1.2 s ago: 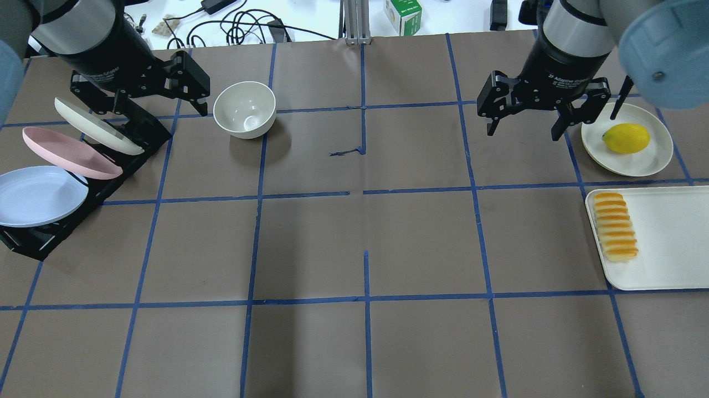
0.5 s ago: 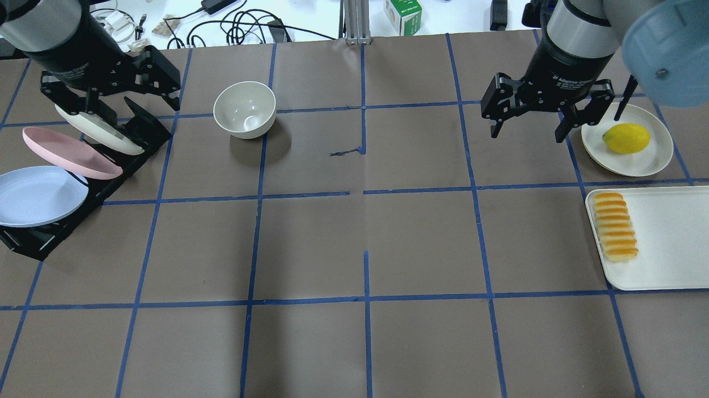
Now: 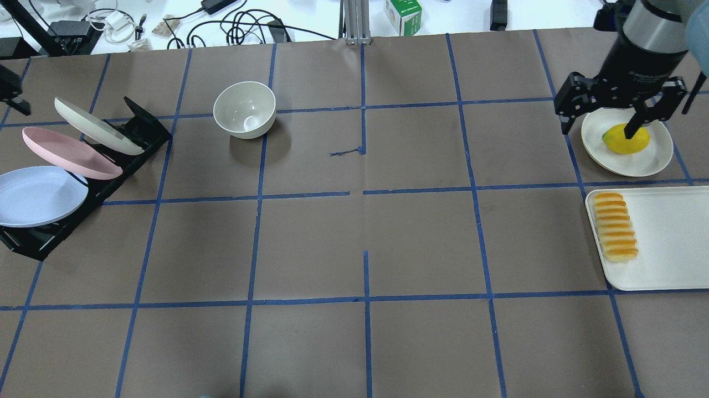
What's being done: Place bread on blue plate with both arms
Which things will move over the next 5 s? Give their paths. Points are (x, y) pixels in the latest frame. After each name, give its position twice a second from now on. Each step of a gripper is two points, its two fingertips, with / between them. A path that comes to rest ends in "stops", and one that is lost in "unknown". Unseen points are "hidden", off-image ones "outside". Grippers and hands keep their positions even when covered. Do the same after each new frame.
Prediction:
blue plate: (38, 196) (38, 196) (38, 196) (38, 196) (34, 199) (29, 209) (65, 205) (136, 188) (245, 158) (327, 162) (357, 178)
striped yellow bread: (615, 226) (615, 226) (615, 226) (615, 226) (615, 226) (619, 227) (626, 220) (633, 203) (616, 166) (587, 141) (537, 137)
robot's left gripper: outside/(32, 109) outside outside outside/(6, 196) outside outside outside (95, 214)/(95, 214) (212, 174)/(212, 174) (286, 175)/(286, 175) (316, 191)/(316, 191)
robot's right gripper: (562, 131)/(621, 135) (603, 157)/(655, 159) (601, 190)/(649, 194) (591, 210)/(637, 215) (593, 219)/(639, 222) (600, 230)/(642, 234) (617, 232)/(628, 233) (630, 210)/(638, 211) (615, 168)/(620, 168) (588, 147)/(594, 147) (535, 143)/(540, 142)

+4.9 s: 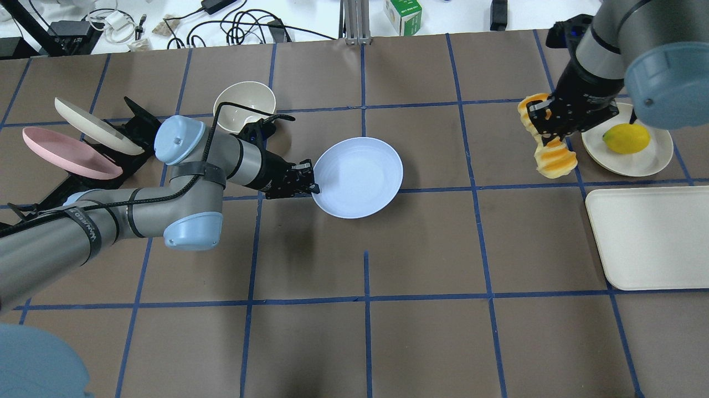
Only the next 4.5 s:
striped yellow bread: (546, 136) (476, 144) (399, 158) (363, 178) (355, 187) (355, 192) stops
robot's left gripper: (316, 189)/(316, 189) (312, 197)/(312, 197) (295, 185)/(316, 171) (263, 169)/(297, 146) (230, 162)/(273, 141) (206, 153)/(255, 135) (185, 116)/(236, 115) (183, 112)/(235, 112) (182, 120)/(235, 120) (178, 118)/(233, 113)
robot's right gripper: (544, 143)/(550, 143) (475, 149)/(480, 149) (398, 159)/(403, 159) (355, 177)/(360, 177) (348, 187)/(353, 188) (331, 183)/(365, 185) (357, 166)/(401, 168) (453, 131)/(504, 139) (481, 128)/(538, 139) (484, 130)/(541, 140)

